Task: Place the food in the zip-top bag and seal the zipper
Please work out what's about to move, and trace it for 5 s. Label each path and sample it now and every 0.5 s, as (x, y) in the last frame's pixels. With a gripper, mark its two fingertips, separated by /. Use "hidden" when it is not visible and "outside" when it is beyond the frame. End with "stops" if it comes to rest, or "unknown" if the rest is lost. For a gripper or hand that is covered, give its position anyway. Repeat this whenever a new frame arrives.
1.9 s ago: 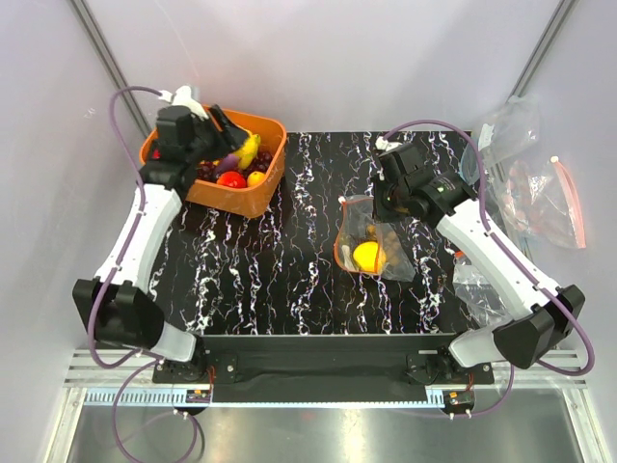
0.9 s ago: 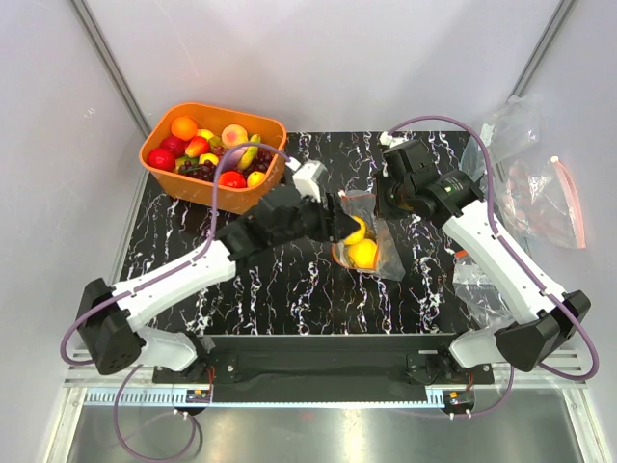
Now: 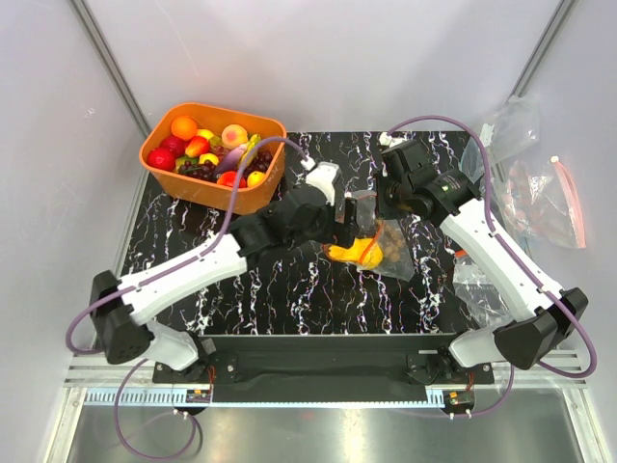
yellow pear-shaped fruit: (344, 253) (345, 253) (346, 253) (351, 254) (355, 257) (359, 259) (356, 257) (356, 255) (357, 253) (361, 252) (368, 253)
round yellow lemon: (367, 254) (368, 254) (370, 256) (374, 260) (377, 262) (381, 263) (379, 263) (379, 263) (377, 261) (380, 260) (389, 262)
bunch of small brown longans: (389, 245) (388, 244) (388, 243) (374, 239) (368, 239) (362, 238) (363, 235) (363, 234) (361, 232) (368, 229) (381, 230)
robot's left gripper: (324, 218)/(357, 228) (313, 223)/(341, 230) (333, 236)/(335, 236) (349, 217)/(349, 217) (347, 229)/(347, 229) (338, 240)/(338, 240) (336, 233)/(336, 233) (333, 229)/(333, 229) (337, 226)/(337, 226) (337, 223)/(337, 223) (341, 219)/(353, 222)
robot's right gripper: (378, 211)/(378, 211) (378, 211)/(378, 211) (379, 212)/(379, 212) (386, 226)/(386, 226) (395, 196)/(395, 196) (383, 226)/(385, 226) (364, 229)/(379, 228) (357, 239)/(372, 238) (357, 234)/(365, 234) (369, 233)/(370, 233) (382, 232)/(384, 232)

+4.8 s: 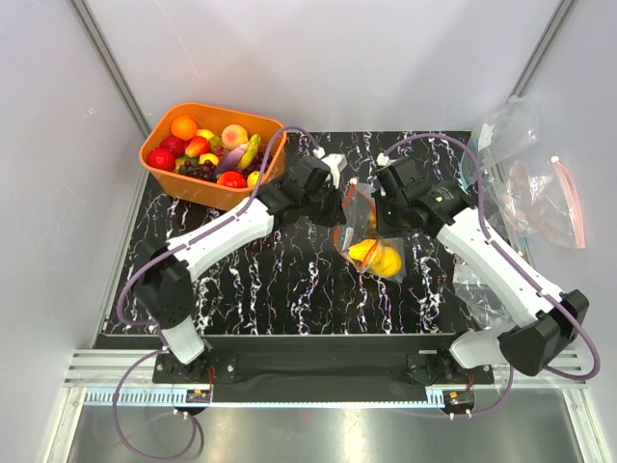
red tomato: (231, 181) (231, 181) (231, 181) (232, 181) (233, 180) (234, 180) (237, 180) (236, 166) (271, 162) (345, 203) (355, 214)
robot's left gripper: (346, 221)/(346, 221) (311, 197)/(337, 201) (213, 145)/(247, 138) (211, 181)/(244, 180) (226, 183)/(235, 183) (216, 167)/(244, 162) (221, 183)/(252, 182) (221, 174)/(240, 172) (252, 171)/(270, 169) (336, 208)/(352, 213) (341, 217)/(368, 223)

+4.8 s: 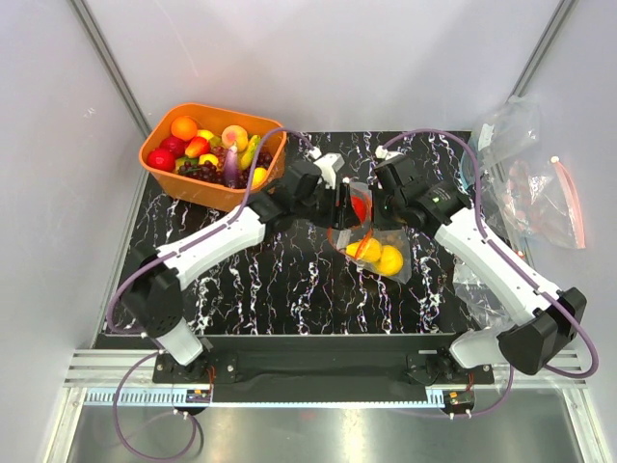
yellow pear-shaped fruit: (364, 251) (366, 252) (366, 252) (366, 252) (366, 252) (366, 252) (365, 252) (364, 254) (367, 256) (377, 256) (376, 255)
round yellow lemon: (389, 260) (390, 260) (390, 260) (390, 260) (390, 260) (390, 260) (390, 260) (388, 262) (388, 265) (400, 261) (403, 258)
red tomato: (353, 210) (359, 221) (361, 226) (362, 227) (362, 227) (362, 227) (360, 227) (356, 231) (364, 222) (370, 224) (369, 228)
purple eggplant: (231, 167) (231, 167) (231, 167) (228, 168) (224, 164) (262, 167) (307, 184) (341, 199) (365, 219) (375, 235) (371, 240)
robot's left gripper: (342, 218)/(359, 222) (335, 214)/(364, 221) (227, 161)/(262, 159) (211, 169)/(238, 168) (218, 168)/(229, 167) (252, 155)/(264, 154) (304, 186)/(313, 188) (343, 198)/(353, 201) (357, 213)/(367, 214) (365, 234)/(385, 235) (345, 225)/(373, 227)
robot's right gripper: (374, 222)/(374, 222) (376, 225)/(376, 225) (379, 225)/(379, 225) (379, 225)/(379, 225) (379, 225)/(379, 225) (379, 225)/(379, 225) (375, 224)/(375, 224) (375, 225)/(375, 225) (379, 223)/(379, 223) (386, 224)/(386, 224) (387, 224)/(387, 224)

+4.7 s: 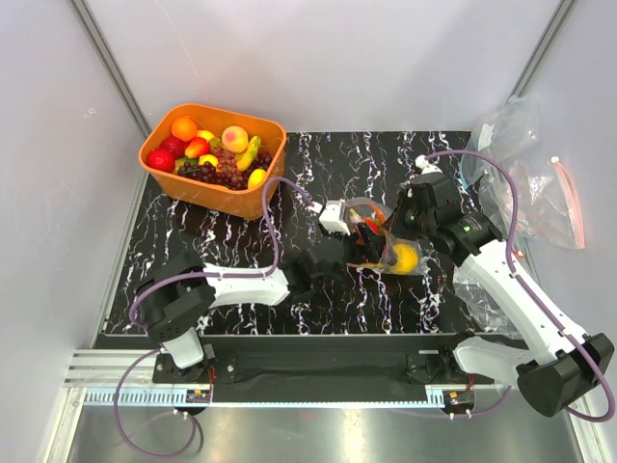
clear zip-top bag with orange zipper: (380, 240) (379, 240) (379, 240) (378, 239) (379, 237) (380, 235) (381, 235) (380, 235) (384, 233) (399, 230) (381, 240)
yellow pear-shaped fruit: (376, 256) (376, 255) (376, 255) (376, 253) (379, 249) (382, 245) (382, 246) (381, 248) (391, 243) (420, 232) (394, 244)
round yellow lemon: (403, 258) (403, 258) (404, 258) (402, 259) (399, 260) (397, 261) (396, 264) (393, 267) (399, 266) (420, 263) (399, 277)
red tomato: (369, 228) (369, 228) (368, 228) (370, 226) (372, 224) (374, 221) (376, 221) (376, 222) (381, 220) (400, 214) (381, 227)
purple eggplant: (372, 238) (371, 240) (370, 242) (370, 243) (373, 241) (375, 239) (377, 240) (377, 240) (384, 239) (401, 236) (380, 249)
robot's left gripper: (360, 235)/(386, 237) (327, 214)/(355, 215) (330, 239)/(348, 241) (351, 240)/(351, 240) (363, 236)/(363, 236) (364, 234)/(364, 234) (363, 231)/(363, 231) (362, 231)/(362, 231) (358, 222)/(358, 222) (352, 216)/(352, 216) (347, 230)/(347, 230)
robot's right gripper: (386, 225)/(386, 225) (388, 224)/(388, 224) (389, 224)/(389, 224) (379, 218)/(400, 219) (376, 221)/(395, 220) (384, 224)/(394, 222) (396, 220)/(406, 219) (404, 220)/(413, 219) (391, 218)/(391, 218) (413, 204)/(413, 204) (390, 231)/(390, 231)

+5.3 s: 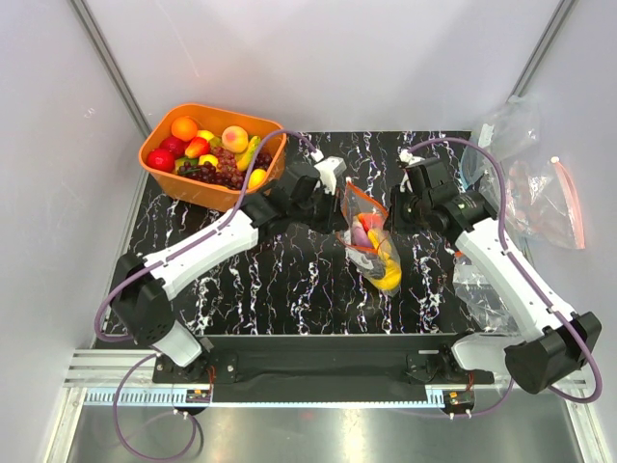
clear zip-top bag with orange zipper: (371, 238) (360, 232) (360, 231) (358, 231) (358, 231) (358, 230) (358, 230) (361, 230) (360, 235) (367, 239) (370, 232)
yellow pear-shaped fruit: (380, 243) (366, 238) (366, 237) (366, 237) (366, 236) (367, 235) (367, 235) (371, 233) (371, 233) (378, 231) (377, 231)
round yellow lemon: (387, 276) (364, 272) (361, 272) (361, 271) (362, 271) (362, 270) (362, 270) (366, 269) (367, 269) stops
red tomato: (369, 225) (353, 221) (355, 220) (353, 220) (353, 220) (353, 220) (352, 220) (359, 217) stops
robot's left gripper: (348, 226)/(348, 226) (350, 221)/(350, 221) (347, 216)/(347, 216) (345, 217)/(345, 217) (331, 209)/(351, 218) (290, 174)/(316, 185) (314, 172)/(334, 191) (345, 170)/(353, 183) (359, 186)/(359, 186) (365, 200)/(365, 200) (358, 201)/(358, 201)
robot's right gripper: (385, 227)/(390, 227) (385, 215)/(385, 215) (385, 217)/(387, 217) (380, 218)/(389, 218) (382, 218)/(382, 218) (382, 218)/(382, 218) (381, 216)/(381, 216) (381, 215)/(381, 215) (377, 215)/(383, 215) (358, 206)/(389, 202) (358, 184)/(390, 180)

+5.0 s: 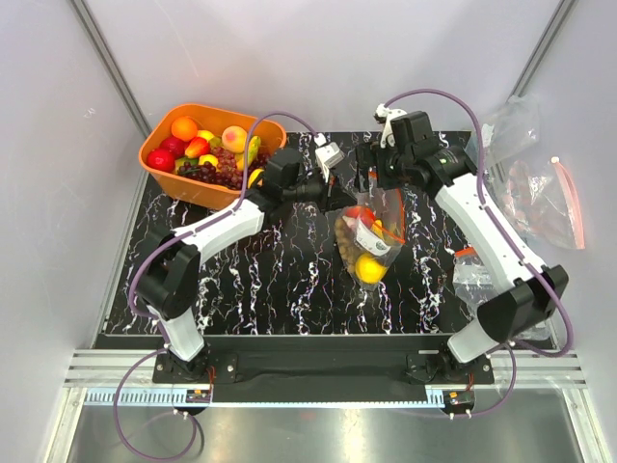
clear zip-top bag with orange zipper: (370, 231) (377, 231) (374, 233) (369, 236) (365, 243) (365, 243) (368, 245) stops
yellow pear-shaped fruit: (377, 231) (378, 231) (374, 232) (360, 235) (358, 244) (359, 244) (363, 243) stops
bunch of small brown longans: (347, 245) (349, 246) (347, 252) (342, 265) (339, 275) (339, 275) (338, 268) (340, 271) stops
red tomato: (360, 217) (360, 217) (355, 223) (336, 238) (335, 246) (335, 246) (336, 241) (336, 244) stops
purple eggplant: (371, 237) (371, 235) (370, 239) (363, 244) (362, 253) (362, 253) (359, 253) (360, 256) stops
robot's left gripper: (358, 201)/(358, 201) (356, 205)/(356, 205) (326, 191)/(342, 209) (326, 205)/(339, 224) (335, 199)/(341, 213) (339, 206)/(343, 215) (341, 211)/(341, 211) (341, 217)/(341, 217) stops
robot's right gripper: (357, 184)/(390, 179) (371, 183)/(375, 183) (368, 197)/(368, 197) (354, 210)/(354, 210) (352, 217)/(352, 217) (350, 216)/(350, 216) (347, 215)/(359, 208) (344, 202)/(356, 191) (330, 206)/(341, 193) (332, 211)/(339, 202) (334, 206)/(336, 204)

